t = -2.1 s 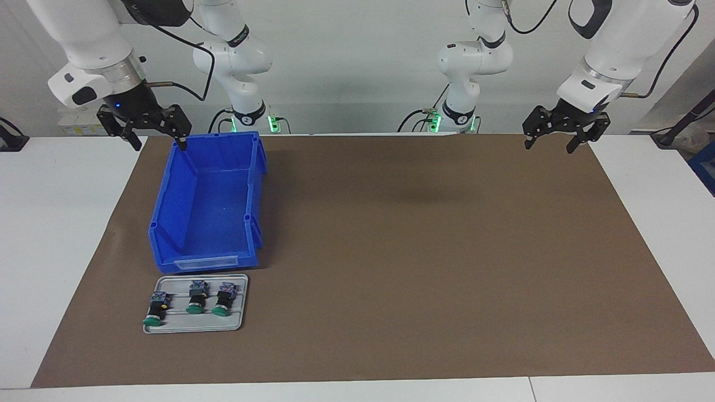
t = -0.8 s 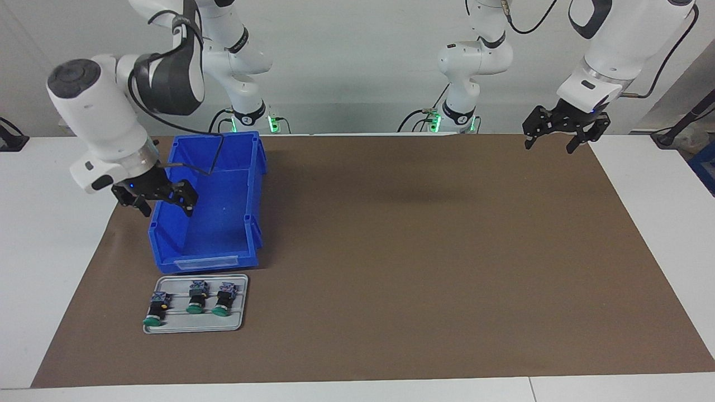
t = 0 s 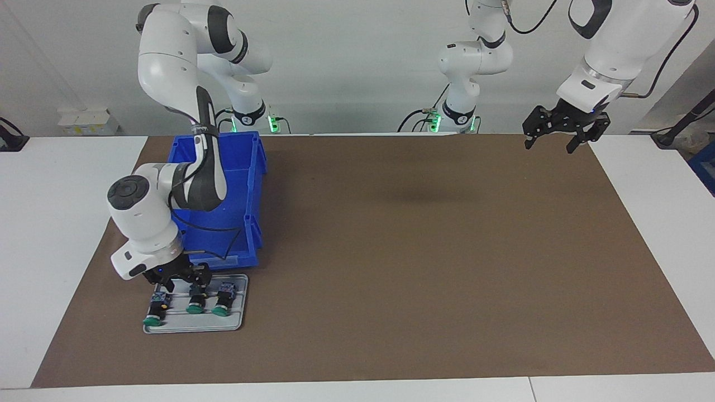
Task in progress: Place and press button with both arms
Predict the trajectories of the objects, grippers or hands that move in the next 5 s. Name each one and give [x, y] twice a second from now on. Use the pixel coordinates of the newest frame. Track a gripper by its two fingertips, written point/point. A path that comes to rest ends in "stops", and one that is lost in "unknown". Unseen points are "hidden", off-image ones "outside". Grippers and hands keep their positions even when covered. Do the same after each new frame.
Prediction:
green push button: [197, 297] [197, 297] [193, 298] [190, 293] [219, 278] [276, 259] [354, 238] [386, 237] [389, 243] stops
robot's left gripper: [530, 145]/[569, 149] [530, 145]/[569, 149] [530, 145]/[569, 149] [530, 145]/[569, 149] [530, 145]/[569, 149] [530, 145]/[569, 149] [530, 145]/[569, 149] [529, 145]/[568, 148] [527, 145]/[566, 149] [522, 140]/[561, 154] [487, 147]/[514, 172]
robot's right gripper: [173, 289]/[202, 290] [181, 294]/[207, 296] [187, 295]/[204, 296] [182, 293]/[197, 294] [223, 269]/[240, 271] [303, 244]/[317, 250] [360, 227]/[370, 237] [388, 233]/[393, 244] [387, 231]/[392, 248] [364, 223]/[372, 249] [285, 191]/[301, 217]

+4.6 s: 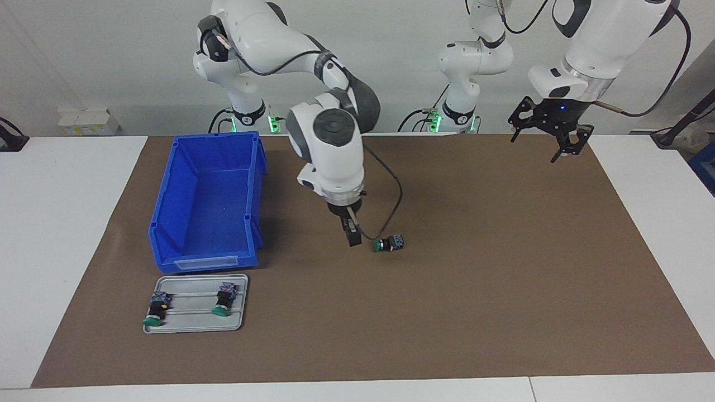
green push button: [389, 243] [389, 243] [389, 243] [389, 243] [389, 243] [389, 243] [391, 244] [397, 245] [441, 234] [476, 226] [466, 223]
robot's left gripper: [516, 140]/[554, 158] [475, 152]/[498, 178] [430, 190]/[445, 217] [398, 205]/[410, 231] [379, 226]/[391, 250] [376, 232]/[388, 255] [384, 244]/[388, 253] [389, 246]/[393, 255] [440, 233]/[447, 242] [469, 222]/[476, 232] [458, 221]/[465, 230]
robot's right gripper: [343, 215]/[352, 242] [266, 184]/[286, 208] [210, 152]/[241, 165] [208, 146]/[240, 151] [196, 151]/[228, 157] [182, 154]/[216, 160] [165, 157]/[200, 161] [138, 137]/[176, 141] [141, 145]/[180, 149] stops

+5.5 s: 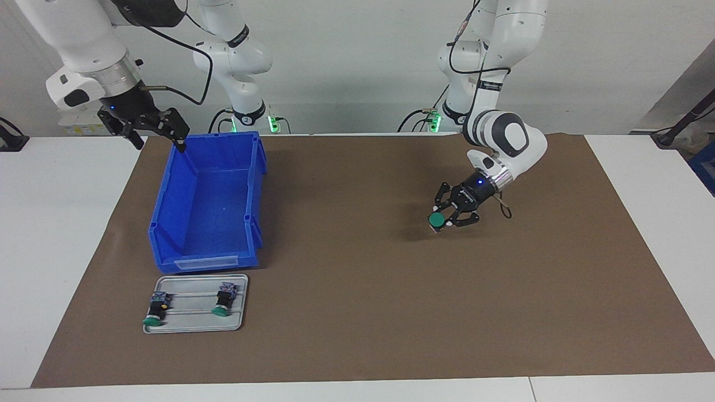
green push button: [439, 221] [406, 226] [396, 221] [394, 219] stops
robot's left gripper: [432, 221]/[440, 229] [400, 226]/[407, 233] [390, 219]/[396, 227] [389, 217]/[396, 225] [389, 214]/[401, 227] [388, 212]/[400, 225] [395, 211]/[405, 224] [417, 212]/[427, 225] [443, 207]/[452, 221] [453, 189]/[462, 205] [449, 183]/[458, 194]

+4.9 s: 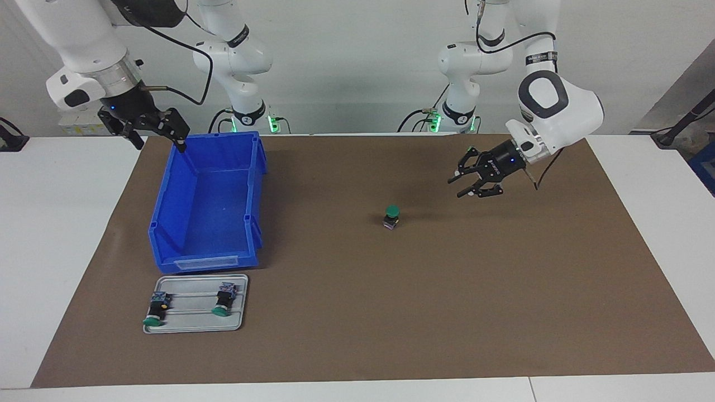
robot's left gripper: [450, 183]/[459, 195] [438, 192]/[448, 199] [422, 198]/[422, 198] [409, 202]/[409, 202] [398, 212]/[398, 212] [394, 215]/[395, 215] [394, 211]/[396, 212] [411, 198]/[440, 206] [467, 186]/[501, 193] [513, 158]/[552, 163] [521, 147]/[561, 152]

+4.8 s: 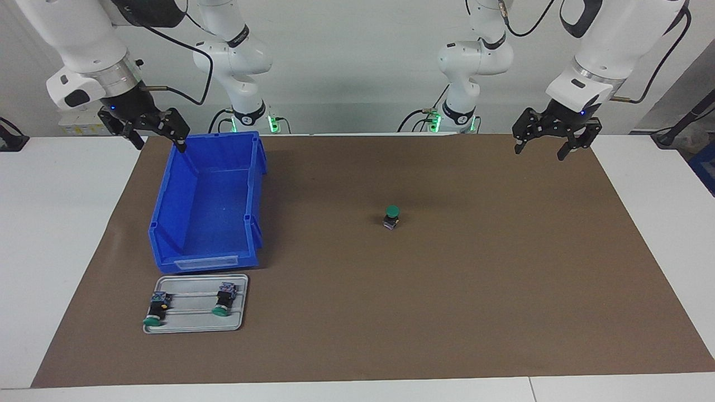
robot's right gripper: [143, 146]/[182, 149] [150, 145]/[189, 147] [226, 152]/[266, 152] [327, 169]/[361, 172] [367, 206]/[396, 212] [377, 221]/[405, 226] [376, 222]/[403, 227] [375, 222]/[401, 227] [376, 221]/[402, 225] stops

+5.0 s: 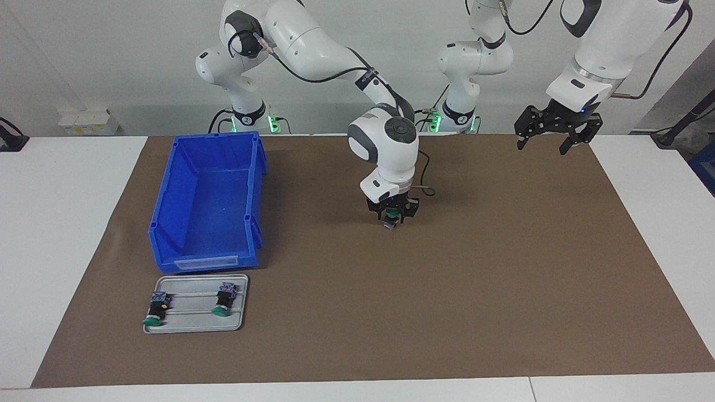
green push button: [392, 217] [392, 217] [392, 217] [390, 219] [380, 226] [320, 238] [237, 237] [198, 235] [210, 229] [214, 230] [217, 234]
robot's right gripper: [380, 218]/[401, 221] [381, 217]/[401, 220] [383, 217]/[399, 220] [383, 217]/[398, 219] [375, 224]/[390, 226] [312, 236]/[329, 239] [228, 234]/[246, 237] [188, 232]/[205, 235] [206, 226]/[221, 229] [213, 235]/[227, 238] [215, 238]/[229, 241]

